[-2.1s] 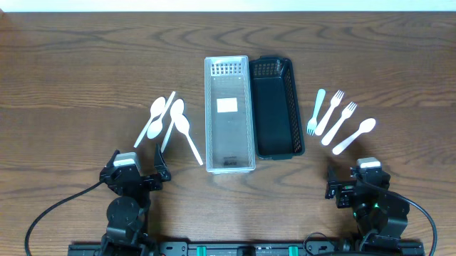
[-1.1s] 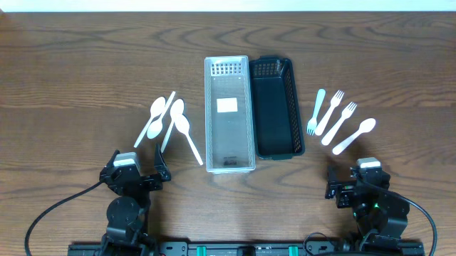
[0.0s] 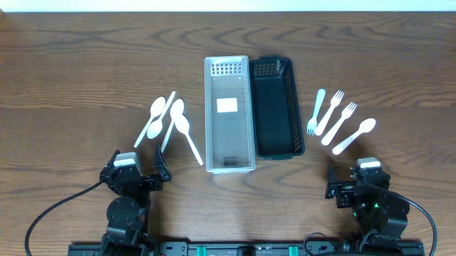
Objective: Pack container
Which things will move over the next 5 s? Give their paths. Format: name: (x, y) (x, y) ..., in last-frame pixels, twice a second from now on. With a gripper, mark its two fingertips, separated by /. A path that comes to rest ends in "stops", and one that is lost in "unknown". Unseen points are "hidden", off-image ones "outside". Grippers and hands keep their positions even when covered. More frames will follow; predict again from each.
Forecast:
white plastic spoon: (355, 136) (355, 136) (355, 136) (355, 136) (355, 136) (356, 140) (337, 129) (284, 86) (264, 114) stops
robot's left gripper: (123, 146)/(162, 144) (138, 147)/(175, 148) (139, 118)/(178, 118) (110, 116)/(147, 108) (108, 119)/(145, 110) stops
robot's right gripper: (329, 168)/(365, 164) (327, 160)/(363, 157) (340, 127)/(376, 131) (337, 111)/(367, 122) (356, 131)/(374, 143) (358, 134)/(365, 140) (362, 125)/(362, 126) (284, 81)/(285, 81) (265, 97)/(286, 97) (339, 92)/(363, 102) (332, 118)/(350, 126)

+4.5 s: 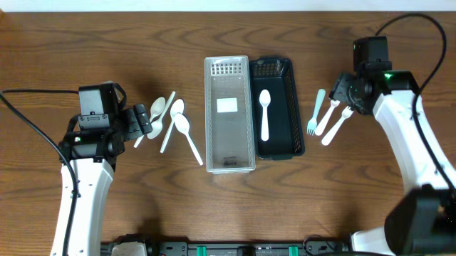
white plastic fork: (339, 124) (339, 123) (338, 123) (337, 96) (280, 95) (271, 111) (269, 114) (269, 114) (269, 114) (270, 114) (272, 112)
white plastic fork: (330, 112) (327, 112) (325, 111) (325, 111) (325, 111) (325, 111) (325, 111) (327, 111) (333, 113) (307, 113) (273, 117)
robot's right gripper: (339, 92)/(363, 102) (332, 118)/(350, 126) (340, 119)/(344, 121) (347, 101)/(347, 102) (276, 94)/(276, 94) (286, 85)/(308, 86) (333, 96)/(351, 101) (325, 106)/(341, 112) (333, 112)/(335, 113) (292, 73)/(293, 73) (271, 88)/(293, 90)

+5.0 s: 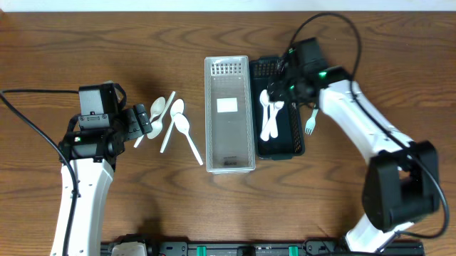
white plastic fork: (273, 117) (276, 118) (280, 120) stops
light teal plastic fork: (315, 112) (317, 112) (318, 113) (306, 112) (284, 109) (271, 108) stops
white plastic spoon: (188, 138) (188, 138) (188, 138) (188, 138) (188, 138) (188, 138) (188, 138) (188, 138) (188, 139) (198, 133) (222, 116)
robot's left gripper: (108, 120)/(145, 111) (108, 120)/(145, 111) (108, 120)/(145, 111) (108, 120)/(145, 111) (108, 120)/(145, 111) (118, 123)/(153, 114) (140, 127)/(170, 124) (171, 131)/(192, 124) (185, 140)/(202, 133) (192, 138)/(192, 138) (229, 94)/(230, 94)
robot's right gripper: (271, 88)/(293, 90) (313, 88)/(329, 94) (312, 109)/(321, 114) (324, 105)/(326, 106) (277, 83)/(279, 83) (266, 90)/(294, 90) (347, 74)/(377, 85) (349, 76)/(378, 88) (349, 80)/(378, 91) stops

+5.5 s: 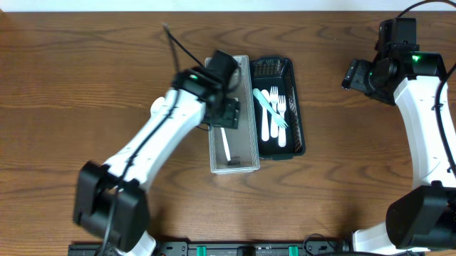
white plastic spoon: hidden (172, 124) (172, 124) (173, 124) (174, 126) (194, 109) (220, 106) (231, 124) stops
robot's left gripper: (215, 115)/(241, 119) (166, 102)/(187, 107) (170, 114)/(185, 120) (172, 116)/(186, 122) (178, 119)/(183, 122) (179, 126)/(180, 126) (233, 89)/(237, 90) (197, 104)/(220, 108) (149, 105)/(170, 110) (155, 109)/(174, 113) (161, 112)/(179, 116)

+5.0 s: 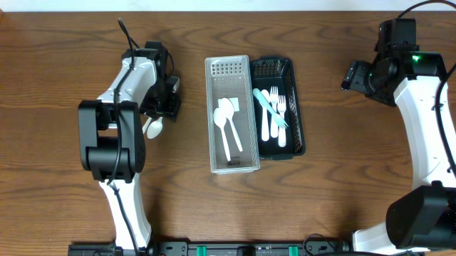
white plastic spoon: (161, 115) (192, 120) (222, 126) (239, 130) stops
white plastic spoon: (150, 119) (150, 119) (150, 119) (150, 119) (150, 119) (150, 119) (152, 121) (177, 120) (218, 118) (224, 124) (223, 126)
robot's left gripper: (162, 113)/(179, 117) (171, 122)/(172, 122) (225, 86)/(233, 89) (210, 98)/(223, 102) (140, 94)/(157, 98) (149, 108)/(164, 113) (157, 119)/(158, 119) (180, 80)/(181, 81) (232, 96)/(234, 97) (207, 83)/(232, 87) (92, 89)/(131, 87)
robot's right gripper: (348, 82)/(378, 94) (348, 82)/(378, 93) (348, 81)/(378, 93) (348, 81)/(378, 93) (348, 79)/(378, 92) (348, 78)/(378, 90) (348, 78)/(378, 90) (348, 78)/(378, 90) (348, 78)/(378, 90) (349, 76)/(378, 87) (350, 57)/(395, 56)

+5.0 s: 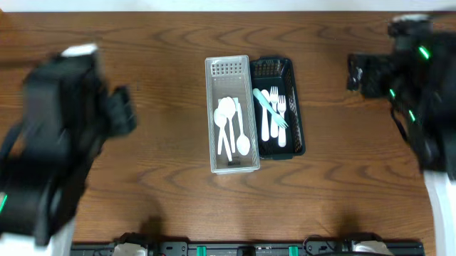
robot's left gripper: (92, 89)/(131, 87) (25, 170)/(90, 158) (26, 176)/(91, 164) (26, 176)/(91, 165) (26, 176)/(91, 165) (26, 176)/(91, 164) (26, 176)/(91, 165) (26, 176)/(91, 165) (26, 176)/(91, 165) (32, 172)/(95, 161) (76, 132)/(123, 119)
robot's right gripper: (350, 57)/(395, 56) (363, 111)/(419, 102) (361, 119)/(415, 110) (359, 126)/(412, 117) (368, 128)/(423, 123) (350, 150)/(395, 148) (329, 164)/(366, 164) (326, 167)/(361, 168) stops

